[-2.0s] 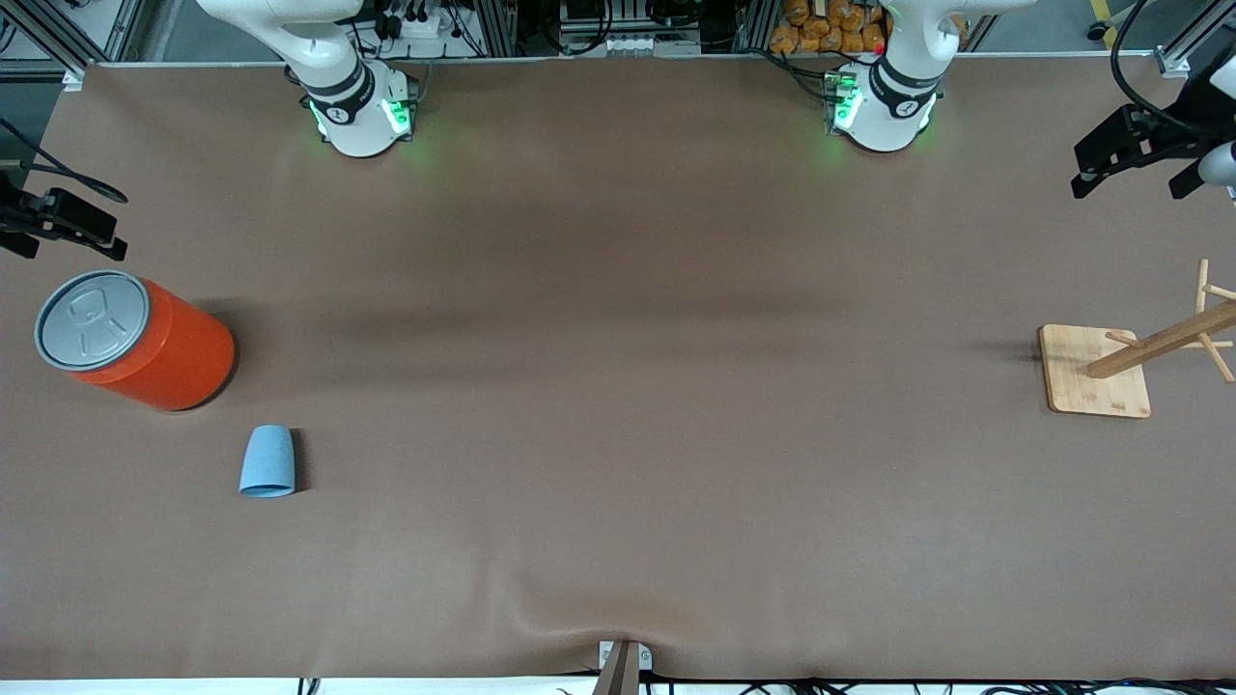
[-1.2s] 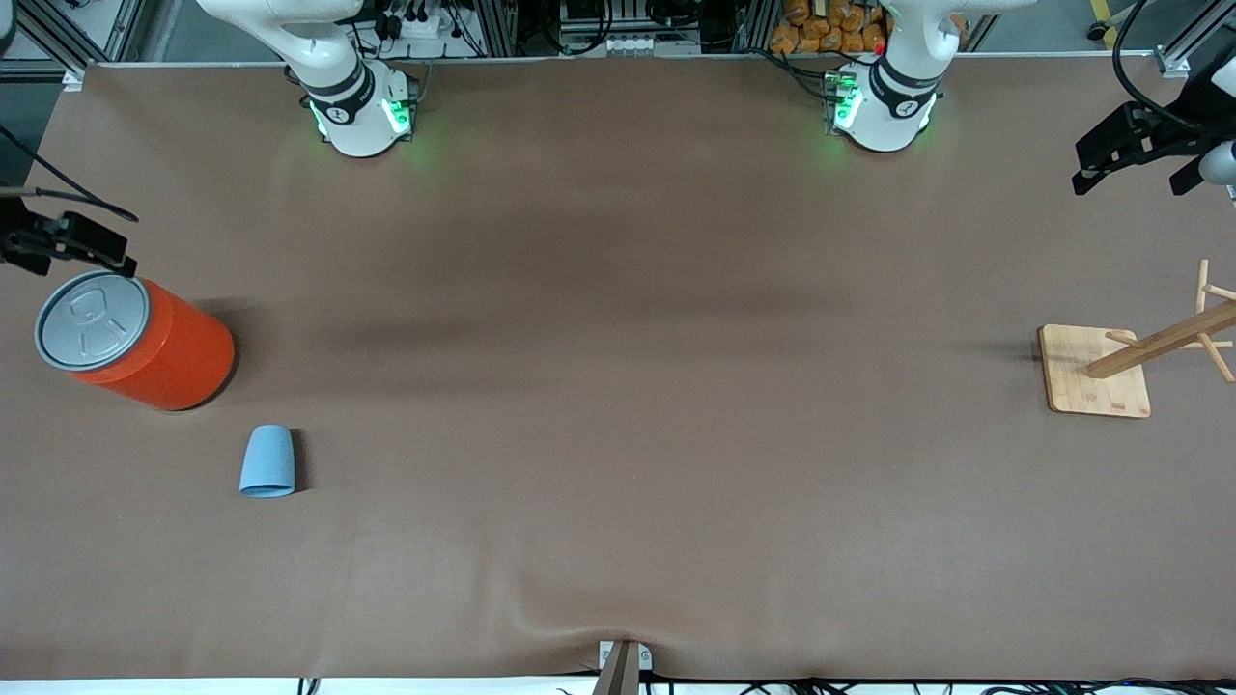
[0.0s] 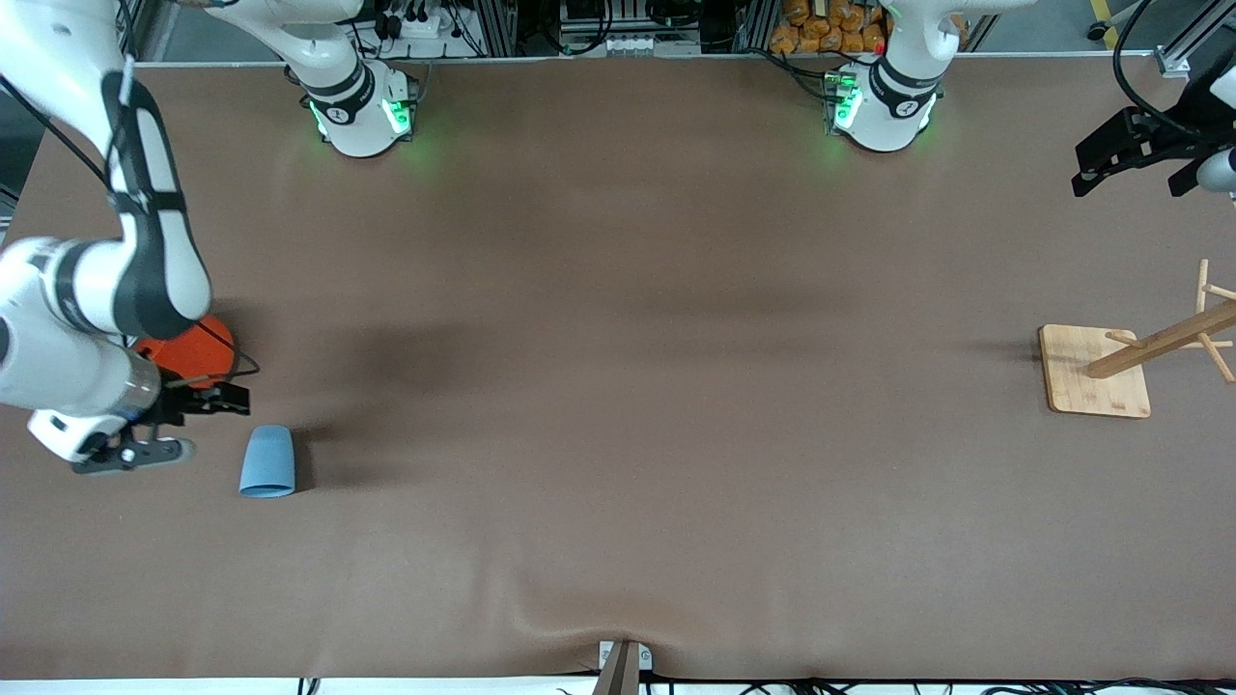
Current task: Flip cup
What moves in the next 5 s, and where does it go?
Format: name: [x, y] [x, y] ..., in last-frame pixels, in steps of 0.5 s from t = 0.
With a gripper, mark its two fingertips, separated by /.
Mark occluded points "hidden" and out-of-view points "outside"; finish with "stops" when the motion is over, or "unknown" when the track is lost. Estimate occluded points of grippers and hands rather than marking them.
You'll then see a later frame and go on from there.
light blue cup: [268, 461] [268, 461] [268, 461] [268, 461] [268, 461] [282, 466] [303, 470] [425, 442] [519, 420] [549, 412] [578, 404]
robot's right gripper: [189, 418]/[248, 408] [222, 447]/[277, 429] [237, 462]/[290, 443] [243, 477]/[295, 459] [248, 476]/[299, 460] [256, 476]/[299, 461] [287, 488]/[327, 463] [410, 479]/[440, 440] [525, 439]/[538, 394] [599, 414]/[599, 371] [606, 420]/[603, 379]

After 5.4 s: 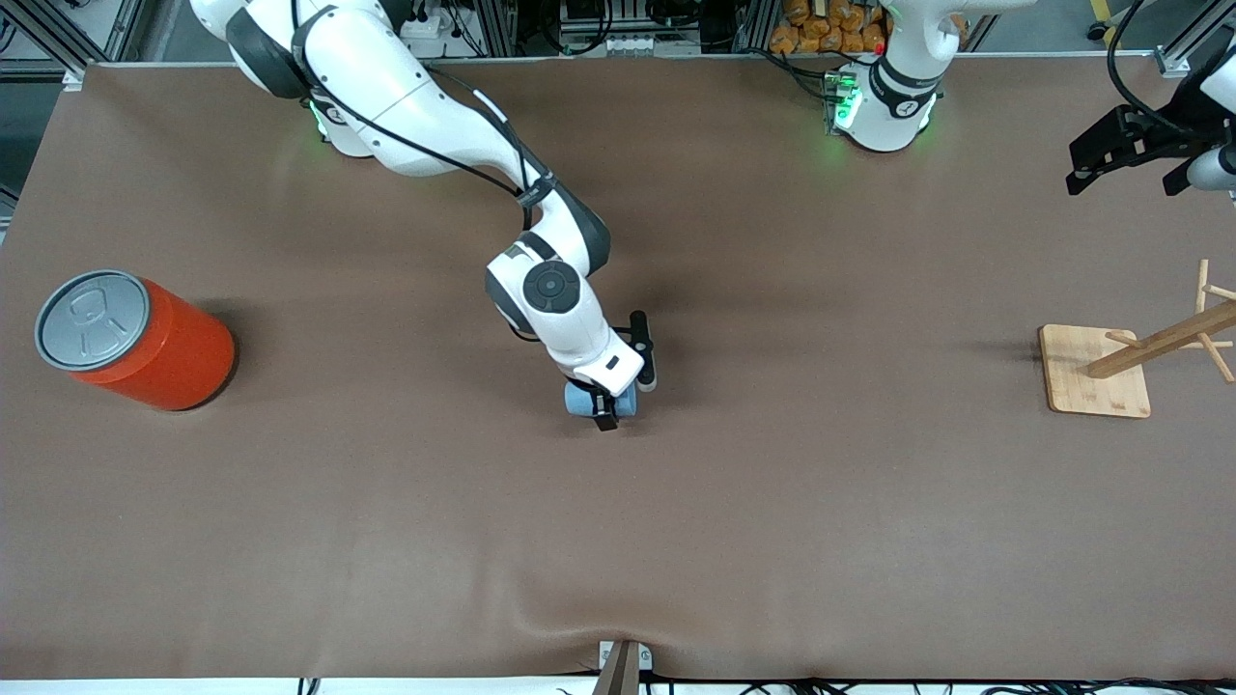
robot's left gripper: [1073, 189]/[1161, 188] [1072, 188]/[1161, 188] [1027, 220]/[1107, 223] [948, 276]/[1014, 284] [866, 321]/[920, 328] [823, 344]/[869, 346] [791, 361]/[826, 359] [771, 368]/[793, 365] [753, 369]/[768, 367] [725, 367]/[734, 366] [701, 362]/[710, 362]
robot's right gripper: [614, 418]/[609, 379] [615, 425]/[611, 378] [589, 412]/[605, 363] [564, 390]/[606, 353] [496, 419]/[551, 400] [393, 419]/[457, 405] [204, 376]/[275, 368] [37, 283]/[116, 276] [38, 250]/[116, 248] [33, 247]/[113, 247] [32, 241]/[110, 246]

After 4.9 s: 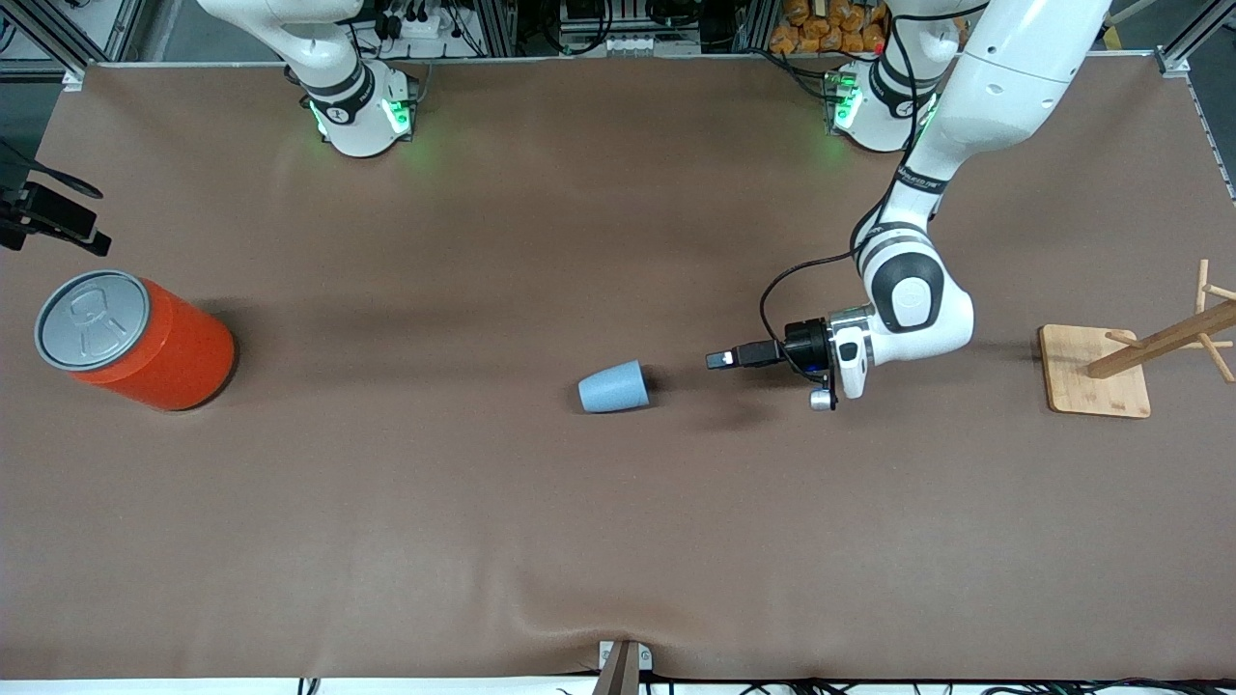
light blue cup: [614, 388] [614, 388] [614, 388] [614, 388] [628, 408] [689, 432] [813, 431] [900, 421] [916, 410] stops
robot's left gripper: [707, 362]/[716, 363] [672, 360]/[680, 362] [651, 377]/[661, 378] [626, 380]/[634, 380] [628, 394]/[629, 394] [699, 430]/[699, 430] [834, 438]/[835, 438] [902, 421]/[905, 420] [911, 407]/[920, 406] [932, 394]/[984, 392] [1030, 364]/[1100, 357]

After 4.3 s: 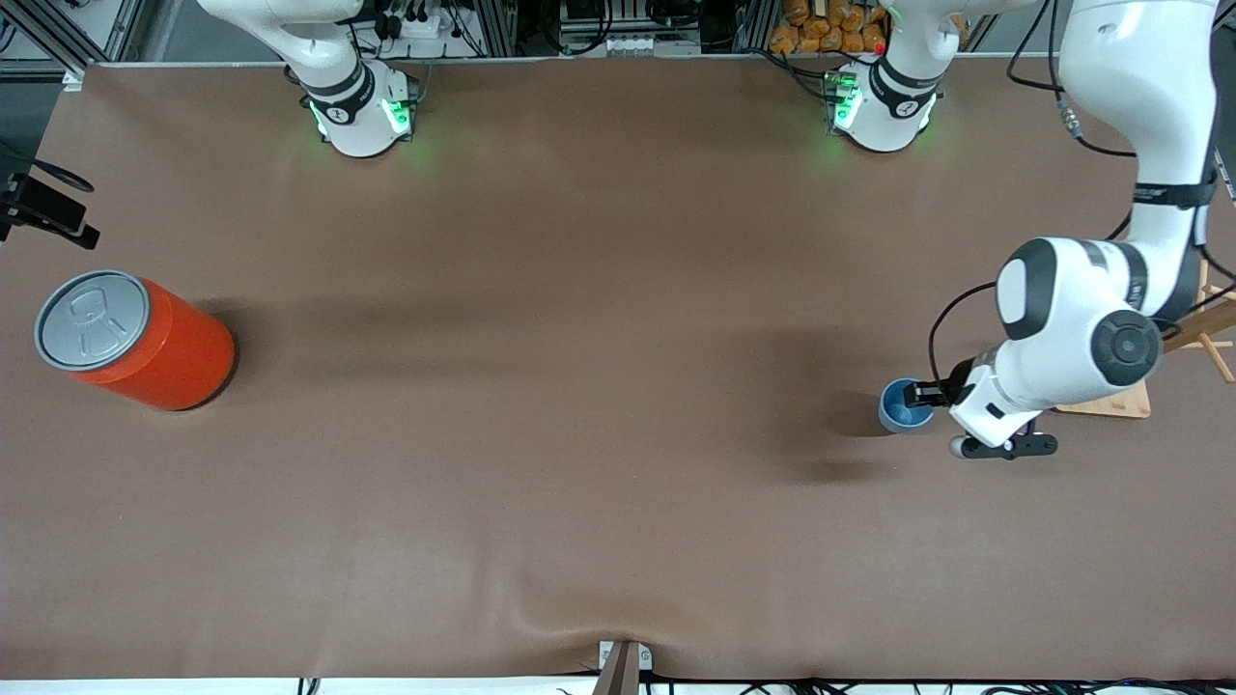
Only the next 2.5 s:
robot's left gripper: [910, 401]/[942, 399] [1000, 385]/[1066, 379] [1045, 320]/[1119, 313] [1053, 254]/[1131, 246] [1047, 222]/[1129, 214] [1065, 206]/[1148, 195]

